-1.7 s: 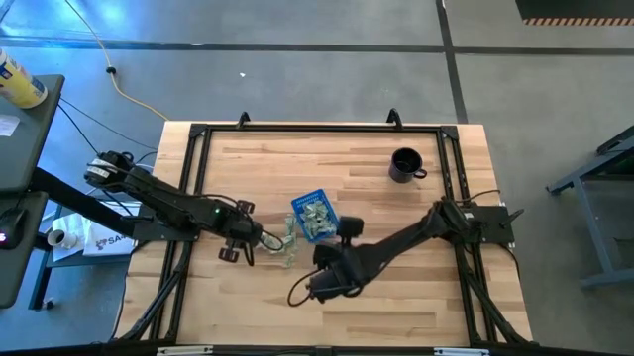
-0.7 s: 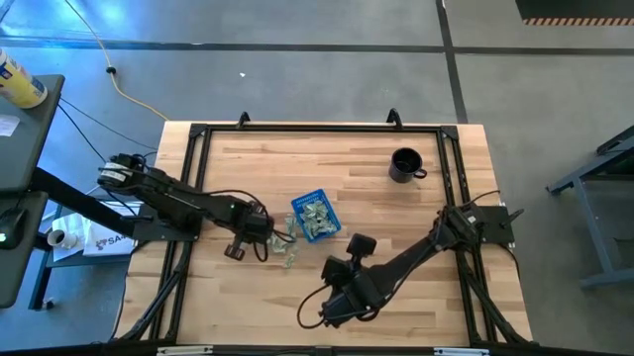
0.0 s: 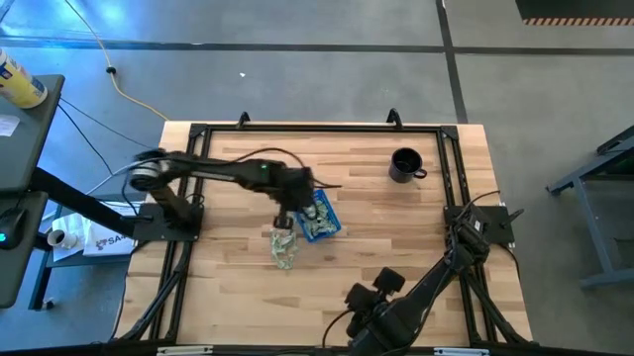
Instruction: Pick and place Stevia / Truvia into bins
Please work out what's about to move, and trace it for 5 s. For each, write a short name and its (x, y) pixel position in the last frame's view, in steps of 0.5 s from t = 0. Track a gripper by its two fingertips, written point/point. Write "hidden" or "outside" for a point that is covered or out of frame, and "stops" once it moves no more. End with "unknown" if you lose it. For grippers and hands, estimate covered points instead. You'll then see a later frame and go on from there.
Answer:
robot's left gripper: (300, 207)/(300, 209) (289, 207)/(287, 220) (267, 224)/(269, 236) (274, 226)/(271, 239) (275, 230)/(274, 235) (264, 230)/(264, 232) (272, 229)/(269, 235) (275, 233)/(266, 245) (275, 229)/(273, 231) (319, 203)/(317, 210) (295, 214)/(294, 228)
robot's right gripper: (362, 304)/(374, 284) (369, 302)/(378, 282) (353, 282)/(357, 261) (355, 284)/(360, 263) (354, 283)/(360, 263) (357, 279)/(363, 259) (357, 279)/(362, 259) (356, 278)/(362, 259) (363, 286)/(370, 266) (368, 295)/(376, 275) (366, 291)/(372, 271)

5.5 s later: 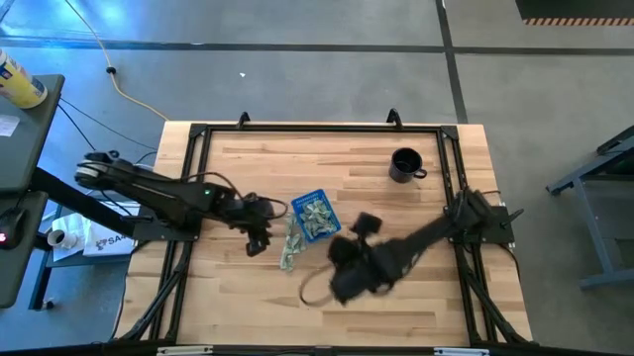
blue plastic basket: (316, 216) (316, 216) (316, 216) (316, 216) (316, 216) (316, 216) (319, 215) (325, 212) (330, 210) stops
robot's left gripper: (271, 226)/(273, 236) (265, 223)/(268, 233) (268, 228)/(271, 237) (271, 226)/(273, 236) (276, 212)/(280, 222) (282, 201)/(288, 209) (284, 211)/(290, 218) (301, 216)/(304, 224) (285, 218)/(288, 227) (293, 214)/(293, 225) (297, 216)/(294, 231)
robot's right gripper: (341, 250)/(350, 229) (315, 260)/(320, 239) (314, 201)/(322, 186) (317, 225)/(311, 208) (387, 204)/(377, 190) (402, 217)/(394, 199) (393, 213)/(392, 197) (394, 215)/(397, 201) stops

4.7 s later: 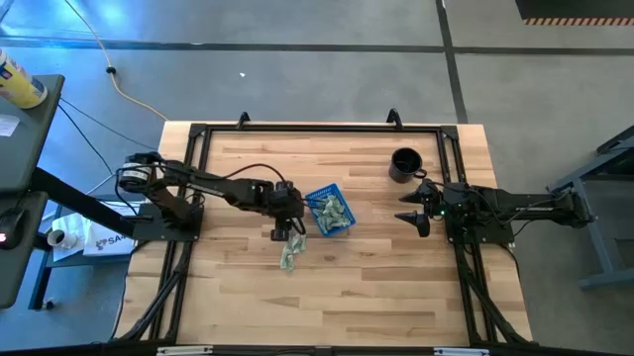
robot's left gripper: (298, 209)/(296, 224) (299, 217)/(297, 229) (293, 218)/(293, 220) (313, 195)/(313, 196) (277, 202)/(278, 211) (273, 208)/(272, 222) (284, 212)/(284, 220) (289, 207)/(289, 208) (332, 195)/(332, 199) (297, 190)/(295, 208) (284, 223)/(276, 234)

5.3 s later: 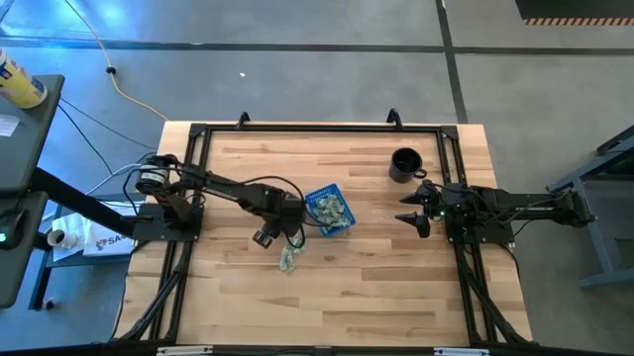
robot's left gripper: (287, 221)/(280, 232) (287, 228)/(284, 232) (322, 199)/(320, 203) (328, 199)/(327, 203) (332, 190)/(330, 198) (294, 217)/(294, 226) (265, 239)/(271, 246) (272, 256)/(281, 259) (277, 257)/(286, 260) (268, 253)/(272, 256) (284, 209)/(285, 210)

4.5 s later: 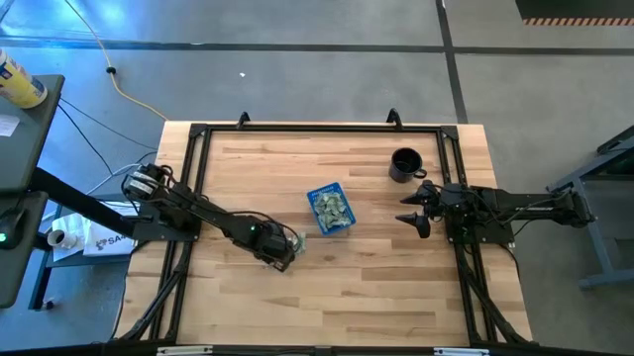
robot's left gripper: (268, 253)/(272, 256) (284, 209)/(285, 210) (335, 197)/(336, 199) (326, 204)/(329, 214) (279, 214)/(282, 223) (278, 239)/(280, 251) (284, 239)/(287, 250) (286, 230)/(287, 233) (316, 179)/(317, 181) (341, 212)/(341, 214) (332, 216)/(333, 218)

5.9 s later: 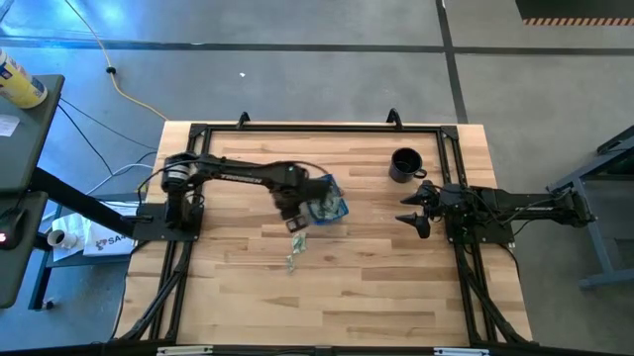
green sweetener packet: (290, 264) (290, 264) hidden hidden hidden hidden hidden hidden hidden (325, 193) (325, 193)
robot's left gripper: (286, 205)/(290, 213) (275, 246)/(280, 248) (281, 263)/(293, 262) (281, 264)/(296, 263) (279, 259)/(285, 260) (291, 201)/(293, 201) (328, 185)/(329, 186) (328, 192)/(332, 194) (311, 200)/(317, 207) (294, 236)/(303, 241) (291, 238)/(300, 242)

